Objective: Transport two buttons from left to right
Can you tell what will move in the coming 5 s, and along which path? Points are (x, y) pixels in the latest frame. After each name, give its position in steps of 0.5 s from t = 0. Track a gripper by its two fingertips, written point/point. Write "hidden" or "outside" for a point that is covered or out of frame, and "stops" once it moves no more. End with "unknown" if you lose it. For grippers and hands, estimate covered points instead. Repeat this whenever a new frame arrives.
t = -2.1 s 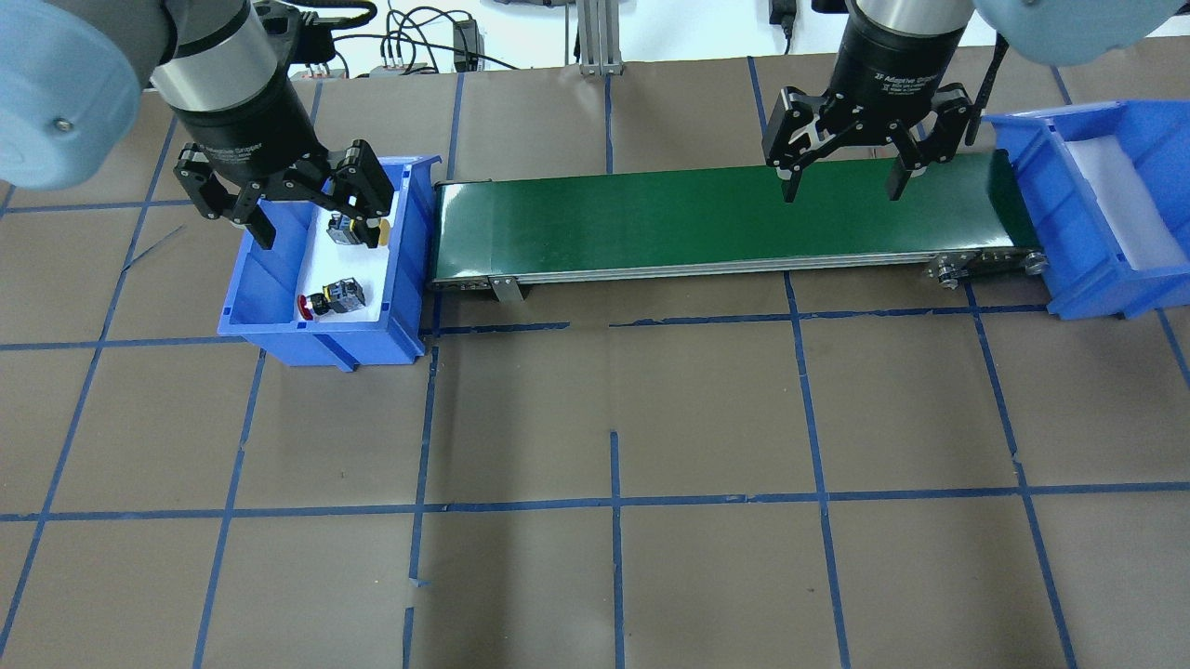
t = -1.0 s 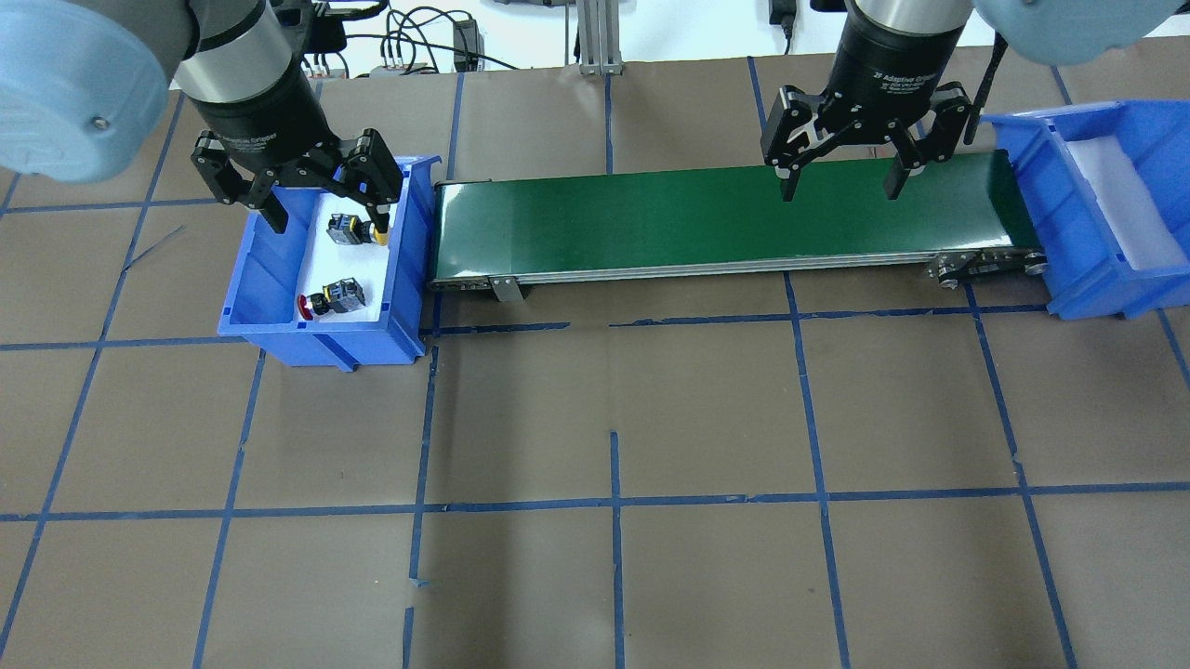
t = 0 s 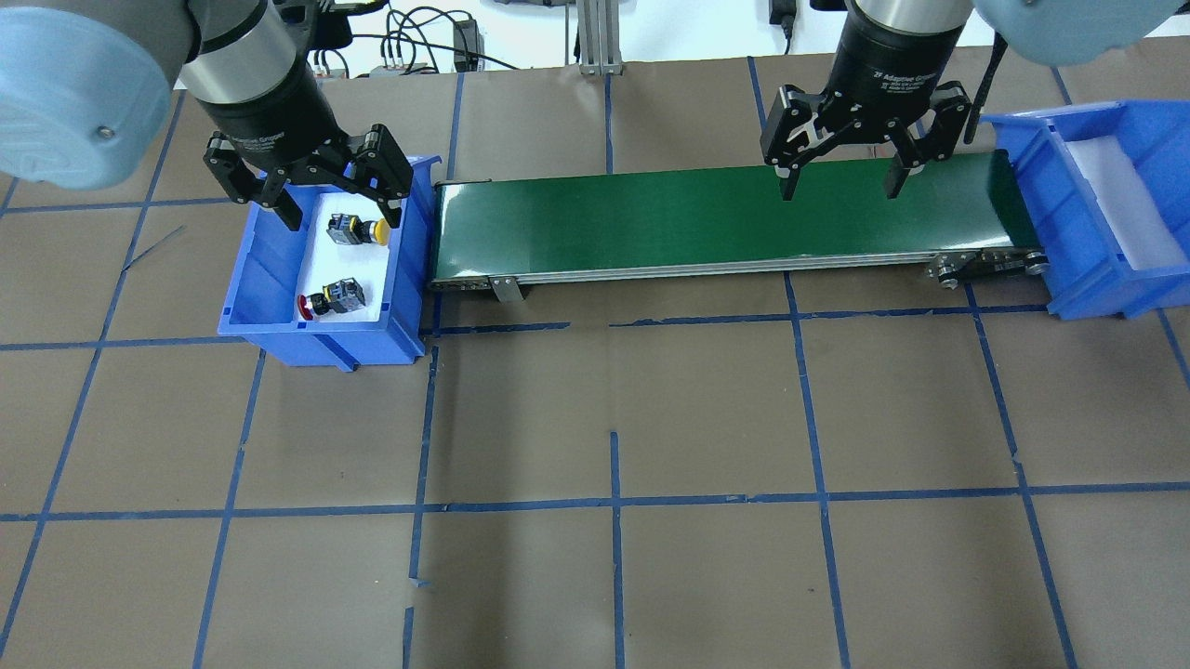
yellow push button: (357, 230) (357, 230) (357, 230) (357, 230) (357, 230) (357, 230) (357, 230) (357, 230) (357, 230) (342, 204) (336, 168)
robot's left gripper: (303, 222)/(394, 220) (295, 215)/(387, 212) (289, 211)/(381, 208) (277, 206)/(368, 206) (275, 194)/(359, 208) (281, 165)/(342, 195) (313, 160)/(346, 204) (350, 188)/(361, 235) (358, 213)/(365, 255) (352, 208)/(357, 225) (314, 155)/(329, 170)

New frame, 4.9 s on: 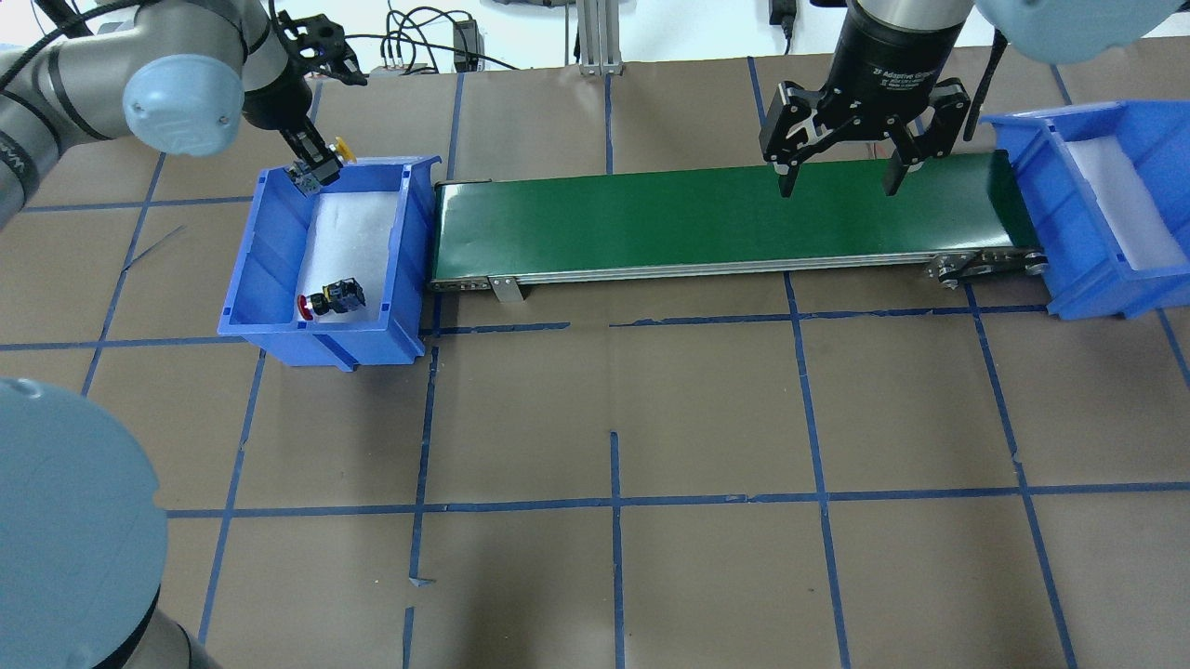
yellow push button: (322, 167) (395, 169) (475, 203) (497, 218) (507, 221) (518, 219) (528, 219) (539, 217) (547, 217) (558, 217) (569, 216)
red push button: (331, 299) (331, 299) (331, 299) (331, 299) (331, 299) (331, 299) (331, 299) (331, 299) (331, 299) (321, 269) (309, 235)
robot's left gripper: (319, 161)/(332, 177) (380, 157)/(402, 164) (468, 197)/(491, 200) (490, 217)/(513, 219) (477, 207)/(518, 209) (402, 176)/(471, 186) (311, 198)/(368, 226) (308, 236)/(340, 277) (324, 263)/(347, 303) (335, 277)/(354, 309) (328, 248)/(340, 262)

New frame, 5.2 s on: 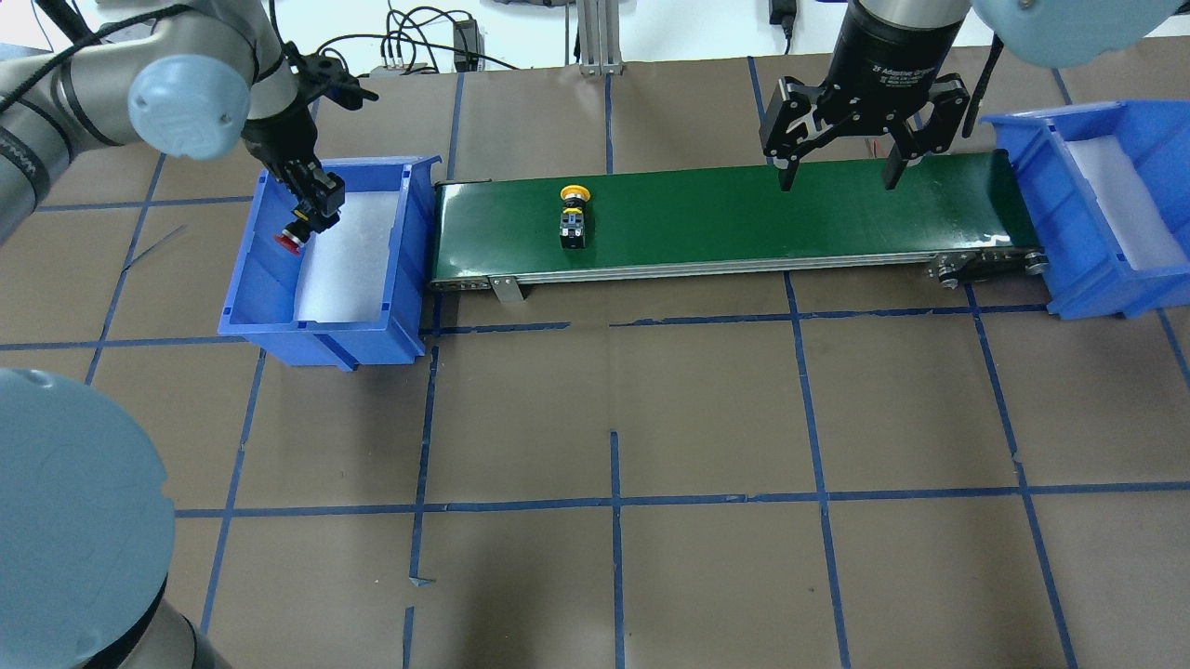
yellow push button: (573, 216) (583, 216) (592, 215) (603, 214) (613, 214) (624, 214) (634, 213) (643, 212) (654, 212) (666, 212) (676, 211)
red push button: (305, 223) (383, 178) (460, 189) (478, 209) (486, 221) (495, 222) (505, 223) (515, 222) (525, 221) (536, 221) (545, 220)
robot's left gripper: (316, 211)/(333, 222) (373, 153)/(397, 157) (454, 171)/(478, 172) (471, 198)/(494, 199) (473, 207)/(498, 207) (445, 177)/(512, 176) (399, 135)/(482, 132) (355, 178)/(442, 176) (343, 194)/(432, 192) stops

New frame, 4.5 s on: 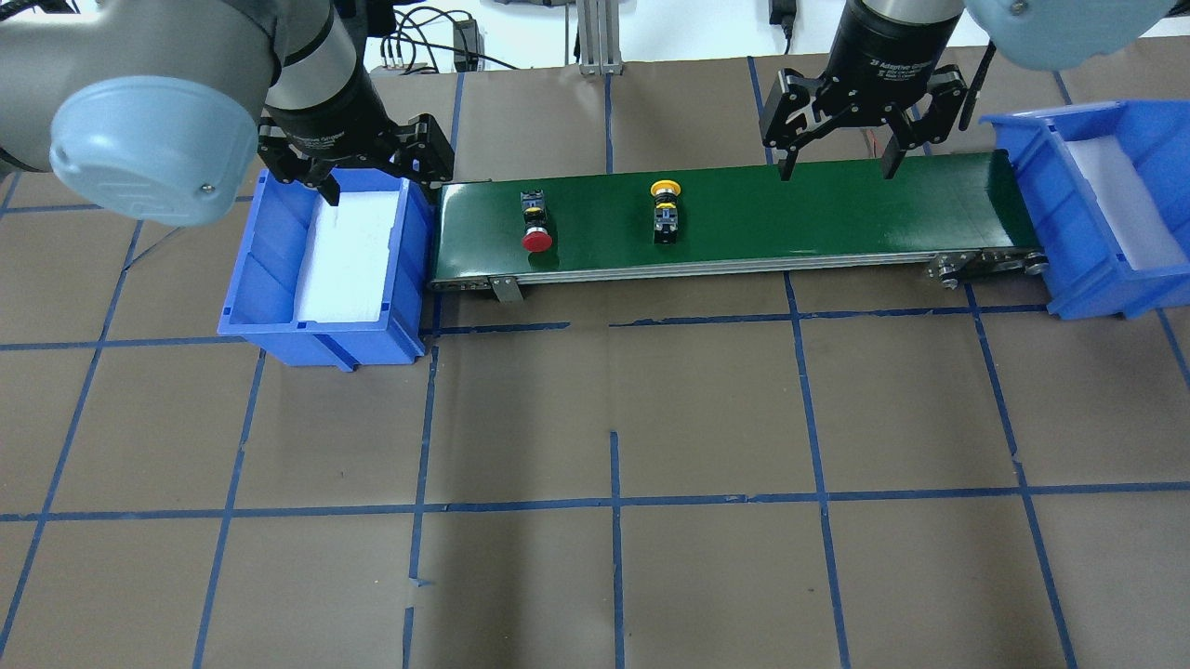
yellow push button: (666, 212) (676, 211) (686, 210) (696, 210) (706, 209) (716, 208) (725, 208) (735, 208) (742, 207) (750, 206) (760, 206)
red push button: (535, 221) (545, 220) (555, 220) (564, 219) (574, 218) (584, 218) (593, 217) (603, 217) (610, 216) (618, 216) (628, 215)
robot's left gripper: (341, 197)/(431, 196) (342, 199)/(431, 197) (340, 198)/(430, 196) (342, 196)/(431, 194) (340, 197)/(430, 195) (324, 224)/(416, 222) (310, 230)/(402, 226) stops
robot's right gripper: (789, 174)/(882, 172) (789, 173)/(882, 171) (789, 173)/(882, 171) (790, 173)/(883, 171) (791, 166)/(883, 164) (807, 156)/(897, 157) (789, 165)/(868, 167) (770, 178)/(841, 181) (762, 187)/(829, 190) (753, 192)/(820, 194) (748, 200)/(814, 201)

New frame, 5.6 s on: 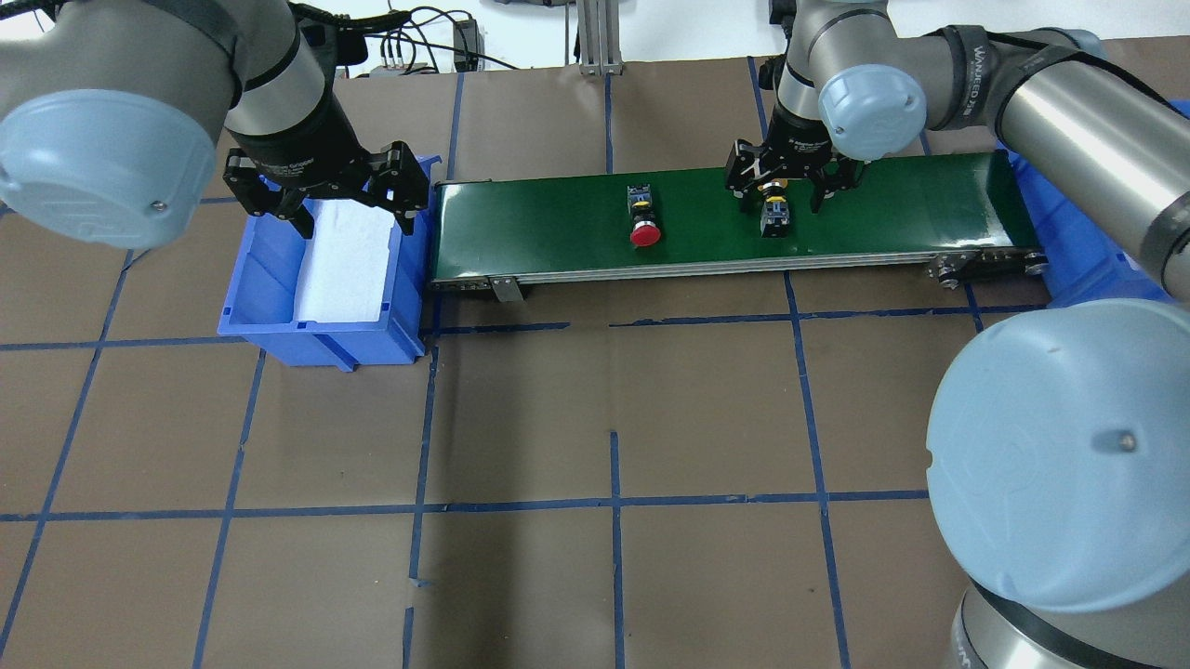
yellow push button: (775, 206) (786, 206) (799, 204) (811, 203) (822, 203) (833, 204) (861, 175) (916, 136) (1018, 121) (1093, 160) (1155, 191)
red push button: (642, 214) (650, 215) (660, 214) (668, 214) (678, 213) (688, 212) (699, 212) (708, 211) (716, 210) (727, 210) (739, 210)
robot's right gripper: (748, 206)/(814, 207) (760, 205)/(810, 205) (808, 175)/(809, 175) (823, 172)/(826, 172) (808, 197)/(850, 194) (805, 212)/(854, 211) (836, 195)/(861, 193) (908, 137)/(933, 134) (1088, 128)/(1115, 124) (1159, 184)/(1184, 180) (1149, 203)/(1172, 201)

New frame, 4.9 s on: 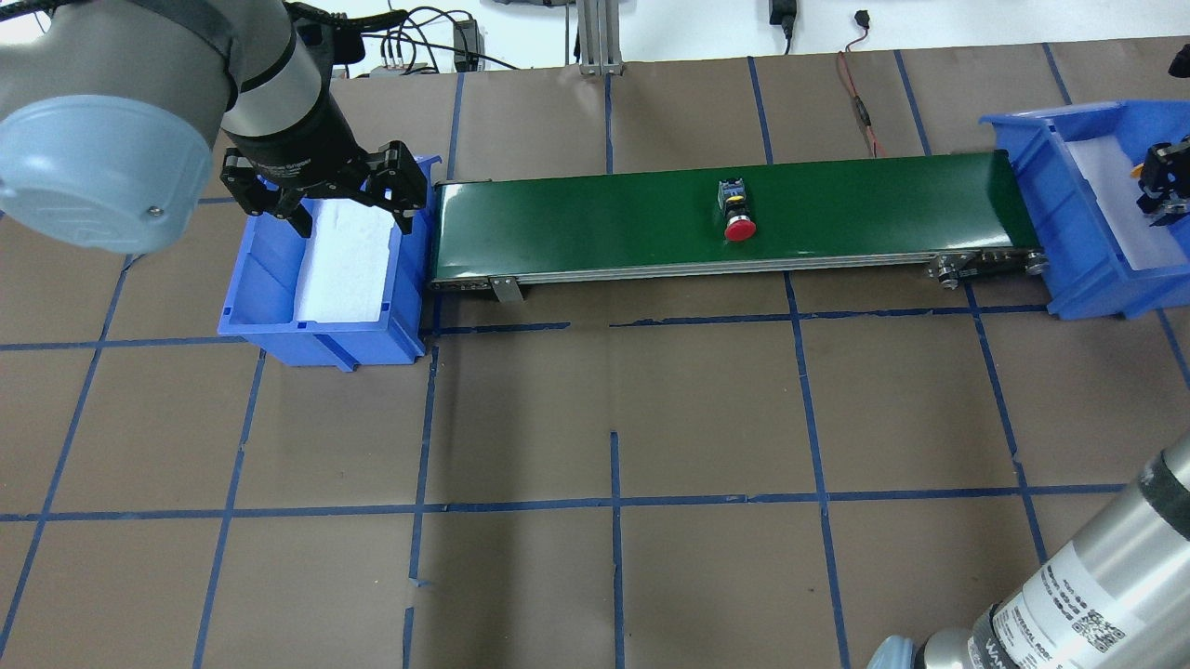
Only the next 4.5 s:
yellow push button: (1155, 191) (1140, 197) (1108, 210) stops
red push button: (736, 210) (747, 209) (755, 208) (765, 207) (774, 206) (781, 208) (792, 206) (803, 206) (870, 168) (945, 139)
robot's right gripper: (1150, 203)/(1173, 200) (1150, 200)/(1176, 198) (1137, 179)/outside (1033, 145)/(1101, 130) (847, 177)/(910, 156) (791, 184)/(853, 169) (766, 193)/(827, 178) (792, 195)/(822, 188) (851, 150)/(875, 145) (1009, 112)/(1035, 109)

